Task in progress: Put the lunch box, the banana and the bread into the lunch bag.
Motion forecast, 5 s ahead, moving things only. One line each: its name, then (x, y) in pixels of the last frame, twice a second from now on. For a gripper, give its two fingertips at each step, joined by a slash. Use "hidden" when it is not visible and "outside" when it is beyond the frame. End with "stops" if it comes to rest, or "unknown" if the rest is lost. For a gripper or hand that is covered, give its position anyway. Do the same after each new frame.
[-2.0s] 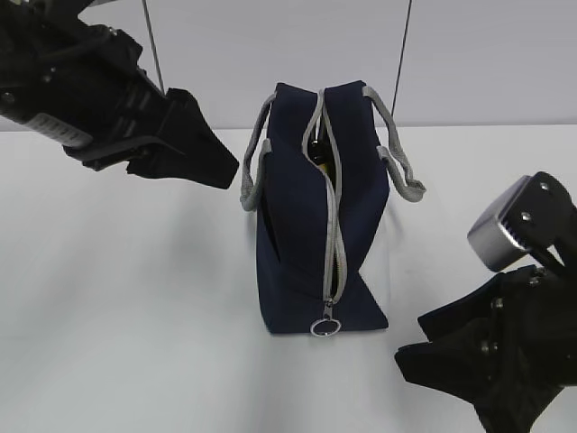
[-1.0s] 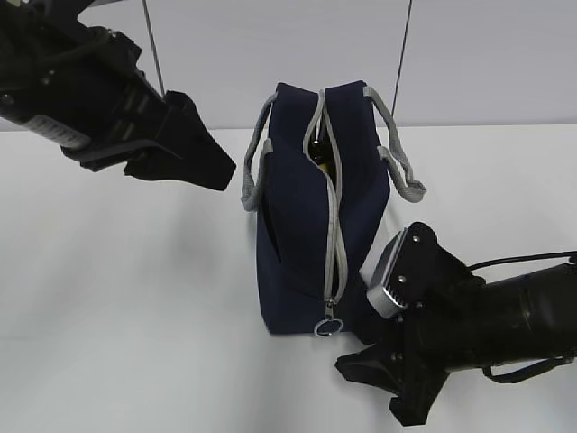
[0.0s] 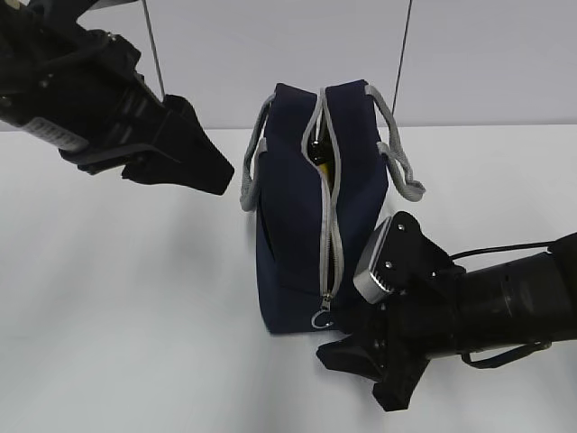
robot's right gripper: (322, 362)/(332, 328) (328, 358)/(338, 324) (322, 350)/(332, 316) (326, 338)/(334, 315) (322, 355)/(329, 333) (321, 353)/(329, 332) (321, 353)/(329, 333) (320, 348)/(329, 328) (324, 339)/(325, 336) (336, 324)/(336, 324) (341, 344)/(341, 344)

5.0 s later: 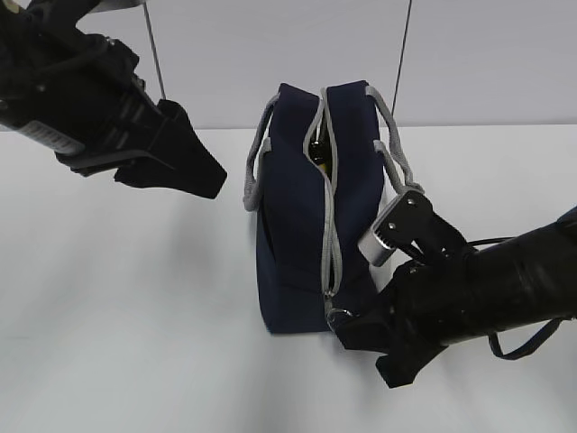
navy lunch bag with grey zipper: (320, 207) (320, 207) (317, 195) (313, 187) (311, 179) (312, 172) (307, 181) (304, 186) stops
robot's left gripper: (190, 175)/(220, 186) (190, 173)/(221, 183) (192, 164)/(223, 174) (192, 163)/(223, 173) (192, 162)/(223, 172) (193, 162)/(224, 172) (242, 188)/(267, 203) (237, 209)/(258, 232) (217, 210)/(234, 230) (239, 220)/(253, 239) (261, 202)/(274, 219)
robot's right gripper: (341, 341)/(341, 341) (341, 306)/(341, 306) (325, 235)/(325, 235) (312, 179)/(312, 179) (307, 126)/(307, 126) (316, 91)/(316, 91) (299, 139)/(299, 139) (296, 147)/(296, 147) (296, 158)/(296, 158) (294, 162)/(294, 162) (294, 164)/(294, 164)

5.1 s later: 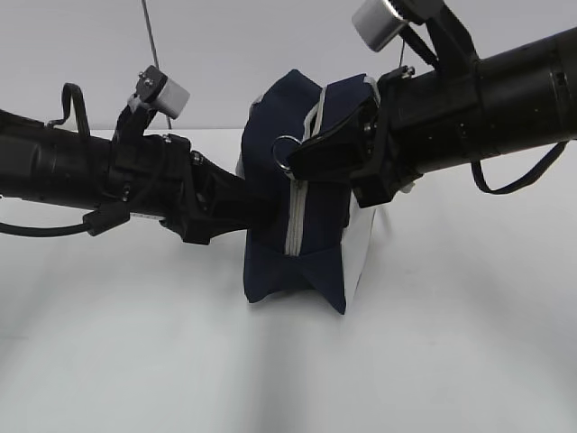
navy lunch bag with grey zipper: (307, 187) (317, 188) (321, 203) (325, 219) (325, 226) (328, 230) (329, 235) (330, 240) (329, 236) stops
robot's left gripper: (265, 199)/(278, 215) (284, 211)/(284, 212) (299, 224)/(299, 224) (310, 253)/(310, 253) (304, 271)/(304, 271) (306, 279)/(306, 279) (312, 309)/(312, 310) (307, 316)/(307, 316) (306, 315)/(306, 316) (263, 227)/(276, 211) (256, 214)/(269, 183)
robot's right gripper: (294, 165)/(294, 165) (297, 153)/(297, 153) (298, 114)/(298, 114) (313, 88)/(313, 88) (315, 98)/(315, 98) (314, 115)/(314, 115) (315, 96)/(315, 96) (313, 93)/(313, 93) (310, 86)/(310, 86) (312, 99)/(312, 99) (312, 100)/(312, 100)

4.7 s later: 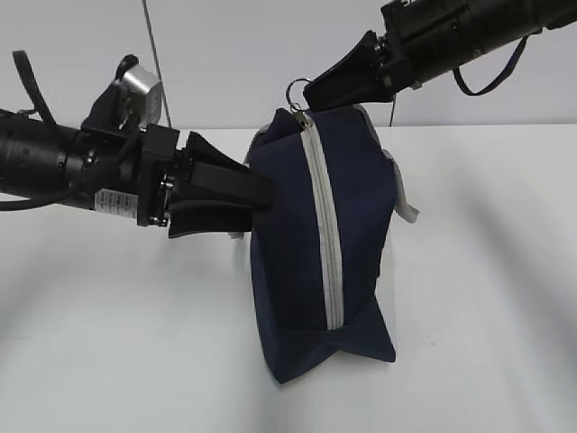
navy lunch bag with grey zipper: (323, 238) (326, 238) (329, 238) (327, 238) (323, 238) (321, 240) (320, 246) (324, 247) (328, 249) stops
robot's left gripper: (259, 221)/(272, 200) (258, 195)/(270, 166) (279, 194)/(293, 171) (280, 195)/(280, 194) (277, 205)/(277, 204) (274, 220)/(275, 219) (272, 230)/(272, 230) (236, 217)/(256, 194) (182, 156)/(201, 124) (219, 127)/(239, 97) (248, 149)/(272, 123)
robot's right gripper: (312, 100)/(312, 100) (312, 100)/(312, 100) (312, 100)/(312, 100) (312, 100)/(312, 100) (312, 91)/(312, 91) (309, 76)/(309, 76) (304, 100)/(304, 100) (309, 95)/(309, 95) (314, 111)/(314, 111) (311, 110)/(311, 110) (310, 96)/(310, 96)

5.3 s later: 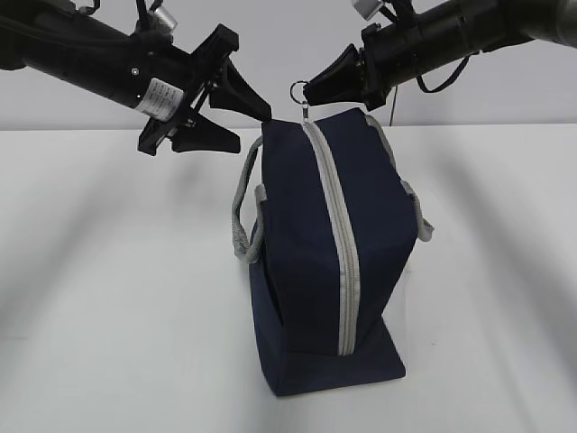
robot's left gripper: (247, 144)/(271, 118) (252, 145)/(274, 118) (281, 141)/(303, 116) (294, 128)/(295, 128) (296, 130)/(297, 130) (299, 130)/(299, 129) (300, 111)/(300, 111) (277, 117)/(299, 103) (204, 137)/(233, 121) (108, 148)/(150, 142) (28, 215)/(77, 215)
robot's right gripper: (311, 96)/(311, 96) (310, 91)/(310, 91) (312, 94)/(312, 94) (322, 93)/(322, 93) (319, 114)/(319, 114) (315, 124)/(315, 124) (321, 147)/(321, 147) (321, 108)/(326, 100) (330, 68)/(346, 76) (374, 88)/(402, 96) (412, 93)/(450, 92)

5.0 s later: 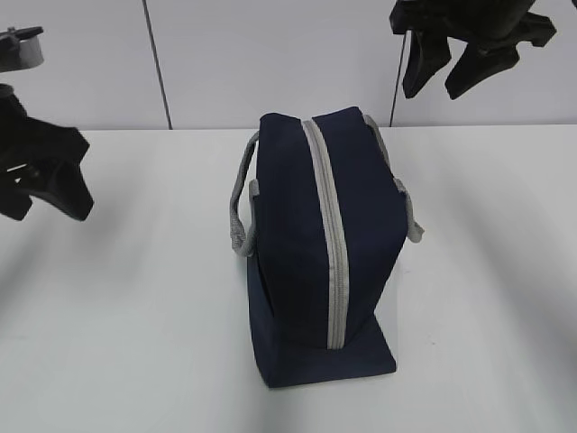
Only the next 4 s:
robot's left gripper: (34, 209)/(82, 209) outside outside outside stops
robot's right gripper: (410, 92)/(446, 92) (482, 185)/(528, 177) outside outside stops

